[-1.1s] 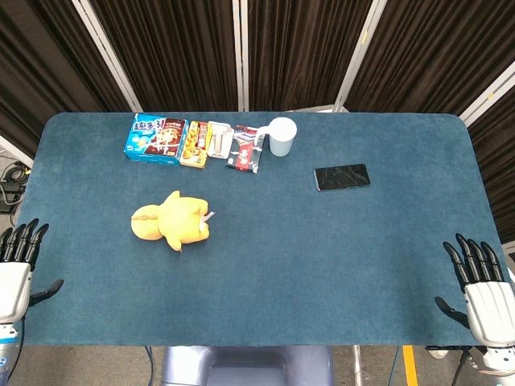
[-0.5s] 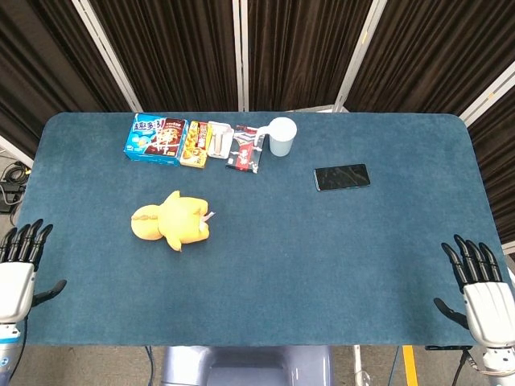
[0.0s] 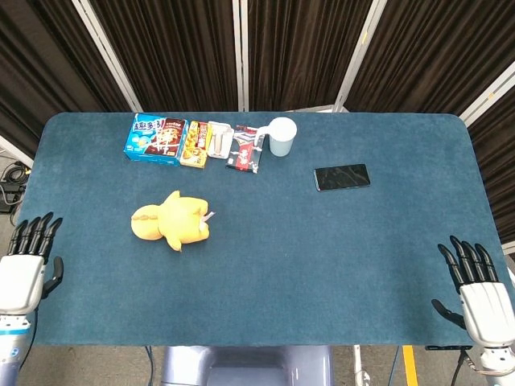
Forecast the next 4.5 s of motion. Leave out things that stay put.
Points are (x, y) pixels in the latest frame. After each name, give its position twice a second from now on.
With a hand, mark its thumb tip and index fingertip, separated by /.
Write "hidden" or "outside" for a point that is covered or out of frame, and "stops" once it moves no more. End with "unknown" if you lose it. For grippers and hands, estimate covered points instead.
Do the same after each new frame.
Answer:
left robot hand: (58, 257)/(61, 219) (105, 237)/(121, 200) (150, 232)/(167, 197) (165, 231)/(181, 197) (177, 232)/(192, 198) (181, 234)/(198, 201) (164, 232)/(178, 198) (146, 229)/(158, 193) (126, 239)/(134, 197) (90, 273)/(80, 219)
right robot hand: (433, 301)/(439, 245) (433, 300)/(440, 244) (437, 298)/(447, 240) (439, 296)/(452, 239) (442, 296)/(455, 238) (440, 297)/(453, 239) (438, 298)/(449, 240) (436, 298)/(448, 240) stops

